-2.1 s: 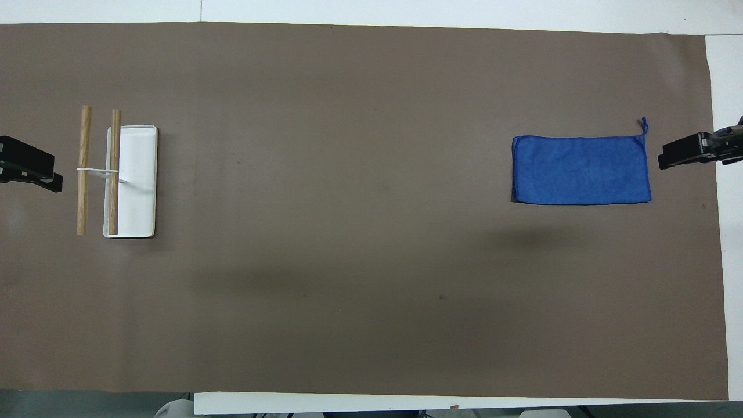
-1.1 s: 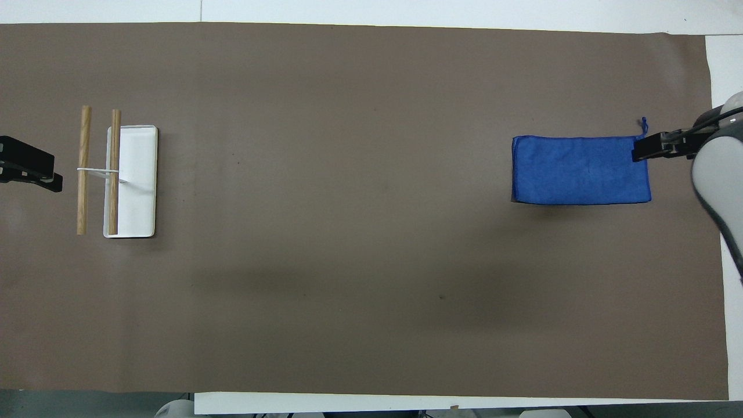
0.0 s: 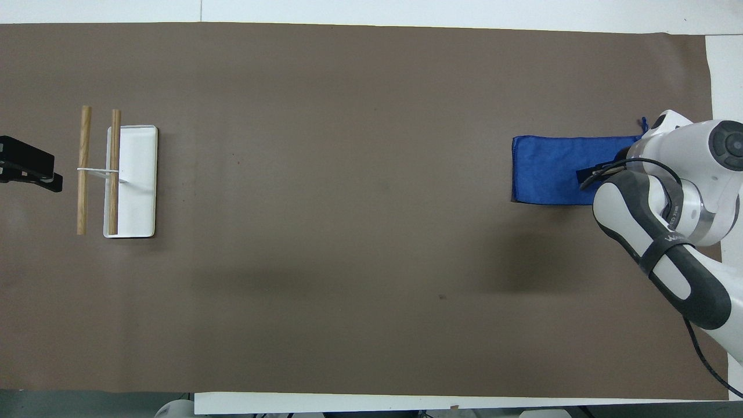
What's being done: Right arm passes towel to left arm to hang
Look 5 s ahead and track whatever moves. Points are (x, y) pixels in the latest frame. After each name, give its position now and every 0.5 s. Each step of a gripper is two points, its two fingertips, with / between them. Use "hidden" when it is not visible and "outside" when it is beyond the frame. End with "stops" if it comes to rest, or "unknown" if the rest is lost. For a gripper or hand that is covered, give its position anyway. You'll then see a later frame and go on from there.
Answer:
blue towel: (582, 170) (583, 170) (561, 174) (465, 192) (354, 187) (265, 184) (238, 188) (238, 189) (238, 188) (240, 188) (253, 182)
robot's left gripper: (54, 182)/outside (54, 182)/outside (54, 182)/outside (54, 193)/outside (112, 164)/(67, 207) (171, 144)/(166, 201) (201, 139)/(199, 192) (231, 145)/(230, 189) (238, 168)/(238, 170) (237, 163)/(237, 164) (236, 159)/(236, 160)
robot's right gripper: (617, 168)/(580, 176) (598, 170)/(591, 172) (582, 176)/(581, 176) (490, 178)/(488, 177) (366, 172)/(365, 170) (271, 168)/(271, 166) (261, 176)/(260, 173) (261, 176)/(260, 174) (261, 176)/(260, 174) (260, 176)/(260, 174) (271, 191)/(260, 156)

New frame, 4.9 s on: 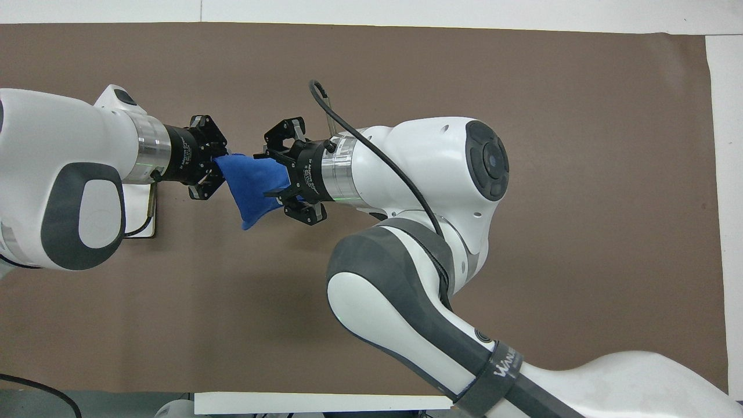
blue towel: (254, 185) (246, 172) (192, 156) (130, 143) (101, 129) (94, 125) (88, 126) (87, 131) (97, 138) (100, 148) (113, 151)
robot's left gripper: (236, 160)/(236, 161) (224, 148)/(224, 149) (152, 129)/(152, 131) (83, 114)/(83, 116) (55, 93)/(55, 94) (31, 94)/(31, 96) (21, 98)/(21, 100) (13, 98)/(12, 100) (38, 136)/(37, 139) (41, 167)/(39, 170) (15, 149)/outside
robot's right gripper: (266, 188)/(259, 160) (343, 185)/(308, 149) (506, 154)/(460, 145) (648, 150)/(597, 149) (695, 146)/(637, 148) (692, 152)/(634, 152) stops

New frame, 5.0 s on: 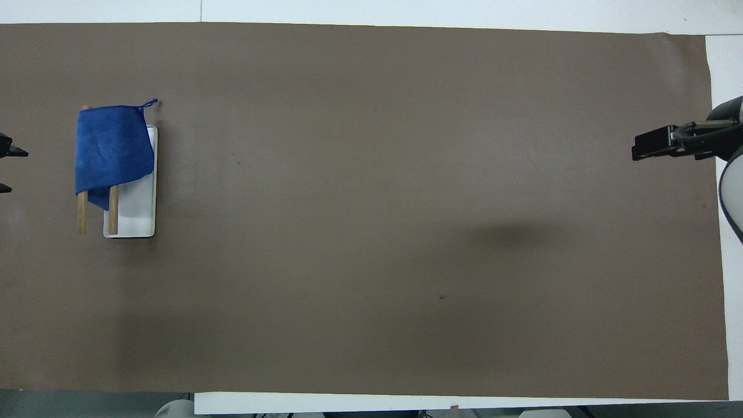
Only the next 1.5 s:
robot's left gripper: (17, 150)/(3, 182) outside (29, 187)/outside (53, 186)/outside

